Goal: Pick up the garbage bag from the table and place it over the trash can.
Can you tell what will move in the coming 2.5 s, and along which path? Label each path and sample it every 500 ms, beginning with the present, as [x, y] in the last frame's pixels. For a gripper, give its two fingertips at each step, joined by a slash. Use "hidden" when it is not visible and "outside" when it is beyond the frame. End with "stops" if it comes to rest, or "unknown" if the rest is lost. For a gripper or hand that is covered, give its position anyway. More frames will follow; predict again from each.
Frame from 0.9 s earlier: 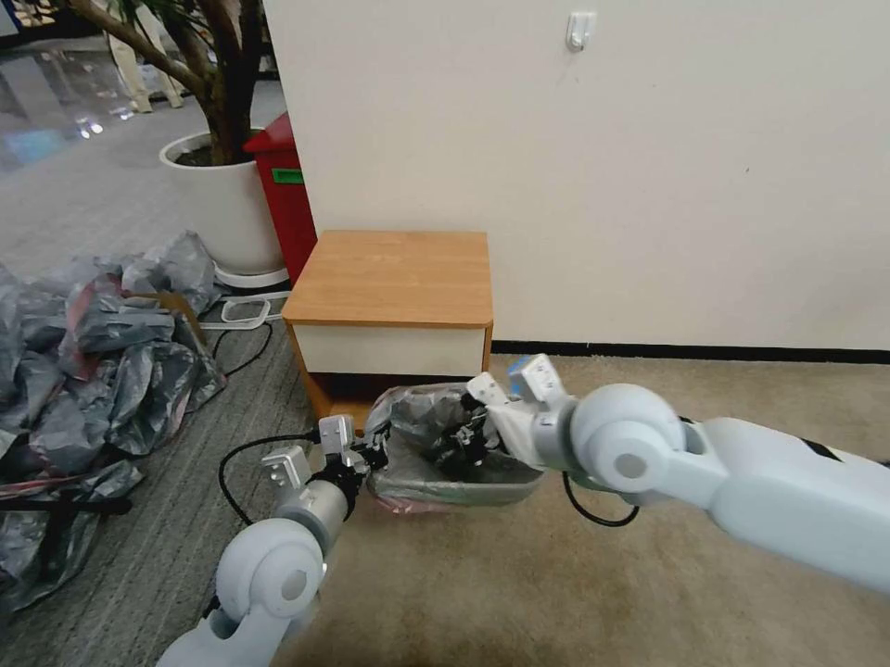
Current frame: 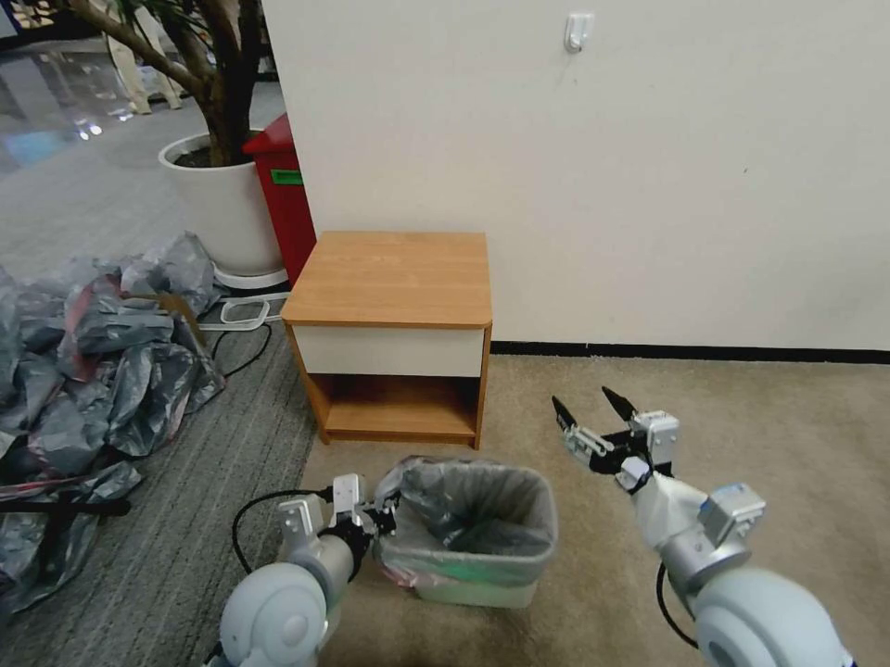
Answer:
green trash can: [466, 532] [469, 548] [471, 557] stops
gray garbage bag: [464, 524] [468, 541] [470, 552] stops
robot's left gripper: [397, 494]/[400, 493] [400, 513]/[408, 511] [380, 515]/[416, 510] [313, 459]/[370, 451] [203, 454]/[280, 467] [216, 465]/[290, 477]
robot's right gripper: [606, 393]/[555, 402] [603, 399]/[539, 407] [605, 407]/[541, 415] [628, 424]/[563, 423] [676, 471]/[601, 464] [686, 488]/[608, 478]

